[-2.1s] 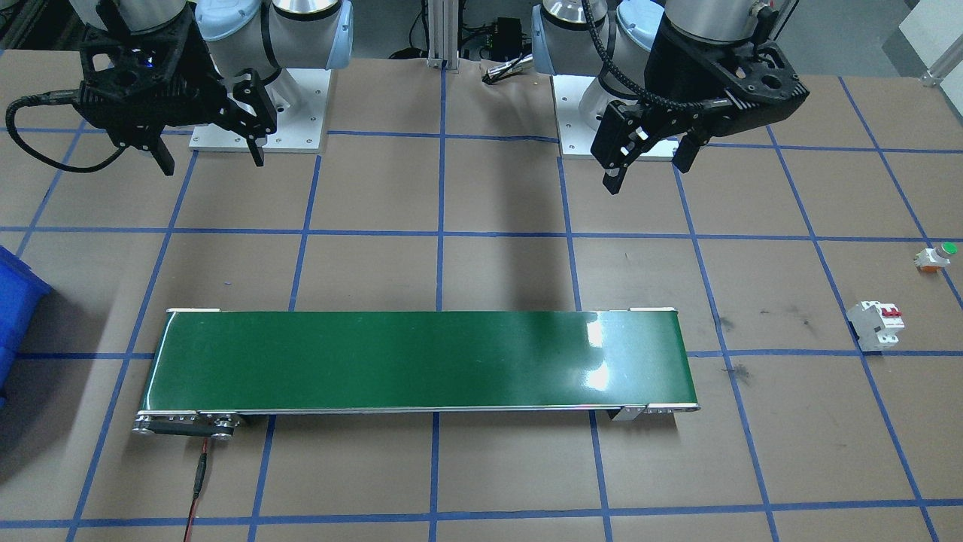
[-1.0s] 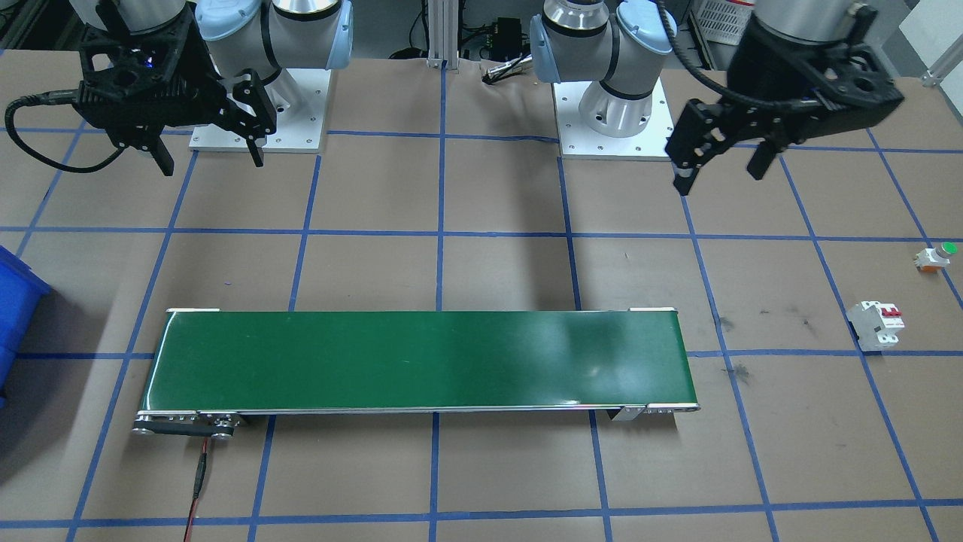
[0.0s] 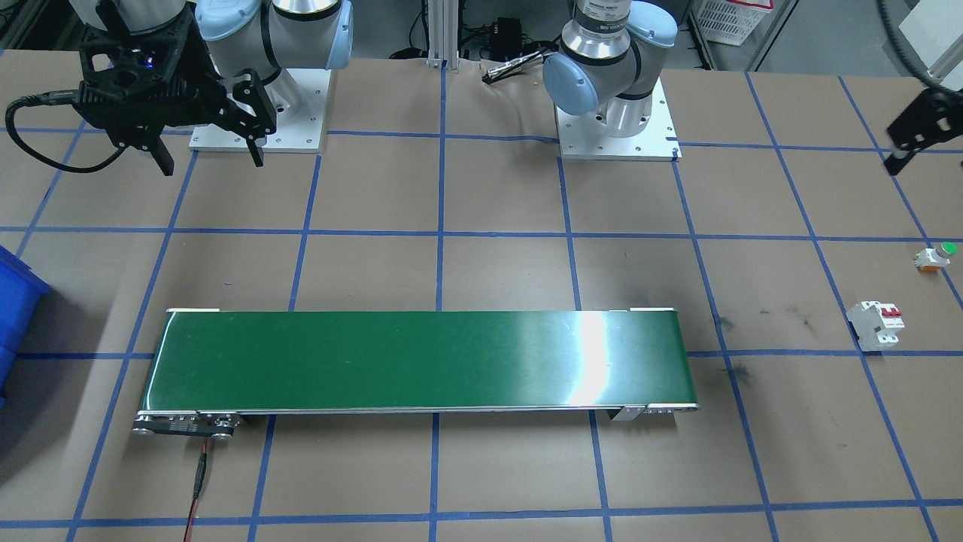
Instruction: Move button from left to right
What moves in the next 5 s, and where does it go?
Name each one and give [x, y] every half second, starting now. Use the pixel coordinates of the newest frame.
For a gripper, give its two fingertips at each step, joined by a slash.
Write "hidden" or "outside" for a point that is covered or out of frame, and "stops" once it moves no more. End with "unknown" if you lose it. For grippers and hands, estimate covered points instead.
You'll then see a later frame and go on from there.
right gripper: [891, 175]/[961, 166] outside outside [941, 250]/[961, 249] [921, 256]/[958, 255] [917, 258]/[957, 260] [917, 260]/[953, 264] [919, 262]/[948, 267] outside outside outside

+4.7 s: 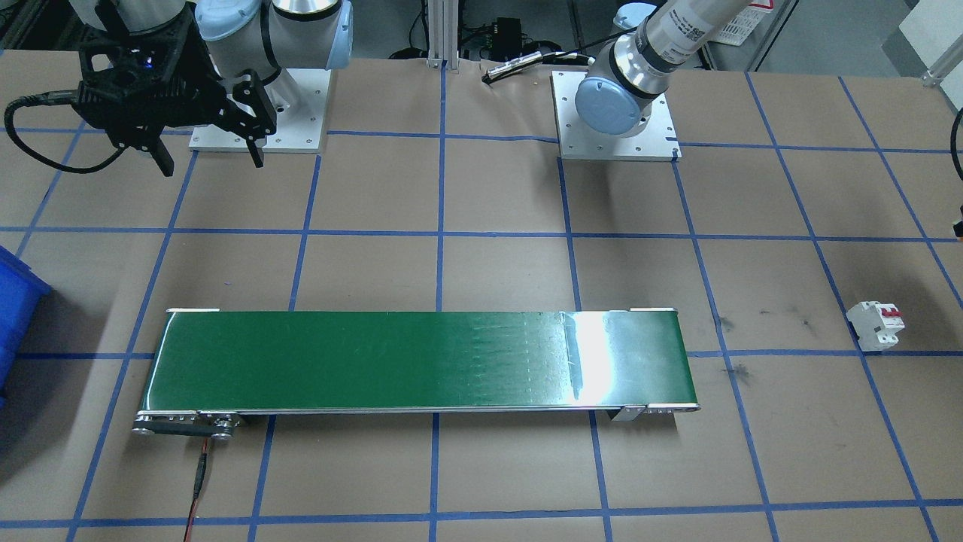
green push button with white body: hidden hidden [754, 321] [681, 338] [667, 341] [654, 344] [652, 348] [657, 355] [646, 356] [632, 357] [616, 358]
right gripper: outside outside [738, 327]/[769, 326] [667, 344]/[697, 343] [653, 345]/[683, 349] [639, 346]/[669, 355] [638, 348]/[665, 361] [646, 350]/[666, 369] [642, 351]/[666, 379] [636, 352]/[665, 389] [631, 353]/[664, 398]

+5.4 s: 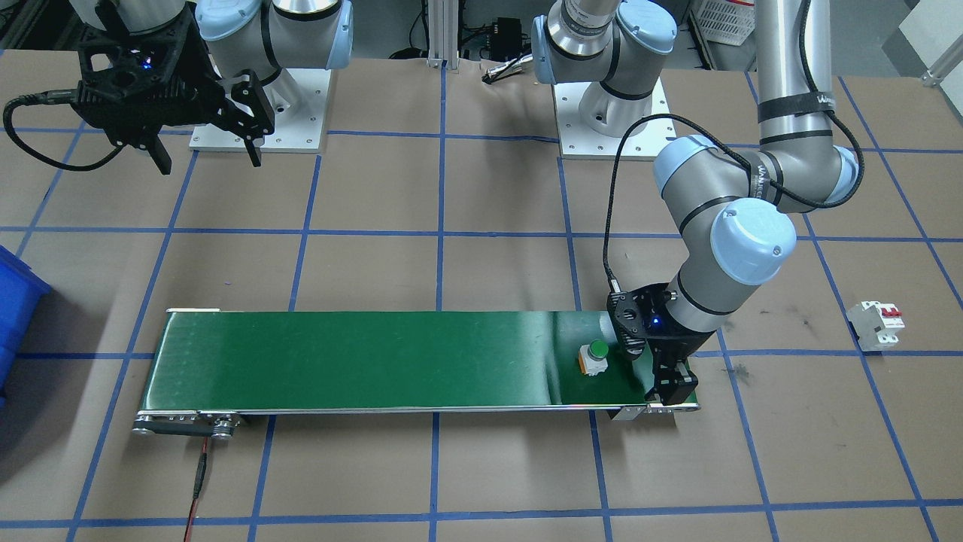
green push button with white body: [594, 358] [564, 358] [533, 358] [502, 358] [471, 358] [439, 358] [406, 358] [374, 359] [341, 360] [310, 361] [282, 361]
left gripper: [167, 175]/[259, 166] [172, 181]/[263, 170] [177, 188]/[268, 175] [180, 205]/[269, 190] [178, 246]/[264, 232] [189, 286]/[271, 272] [228, 322]/[305, 308] [257, 354]/[330, 338] [267, 382]/[338, 357] [267, 394]/[332, 363] [258, 393]/[307, 360]
right gripper: [632, 354]/[667, 400] [631, 350]/[679, 388] [631, 346]/[691, 375] [634, 337]/[706, 356] [647, 317]/[727, 321] [656, 291]/[742, 286] [656, 257]/[742, 248] [656, 234]/[742, 223] stops

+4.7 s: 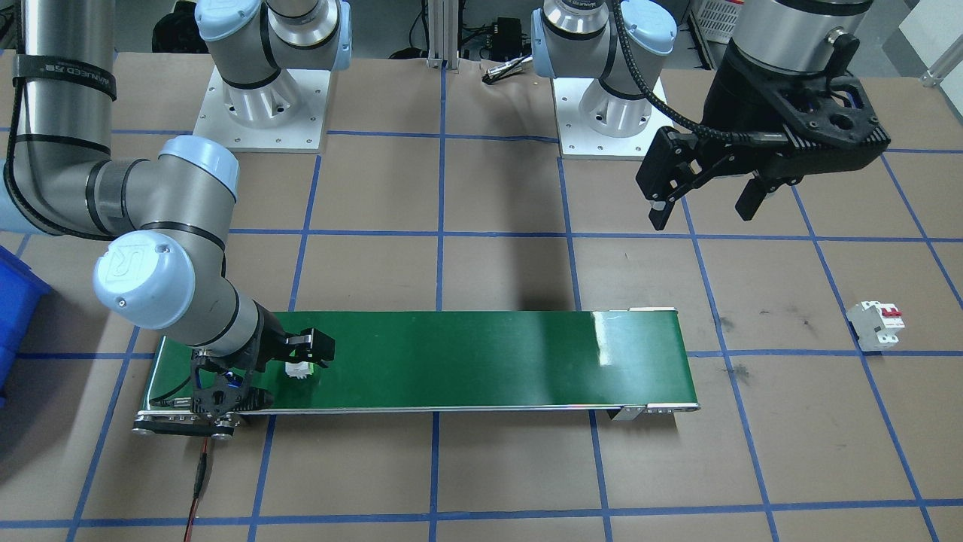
green push button with white body: [299, 361] [273, 361] hidden hidden hidden hidden hidden hidden hidden hidden hidden
left gripper: [265, 396]/[327, 363] [255, 391]/[297, 358] outside outside outside outside outside outside outside outside outside

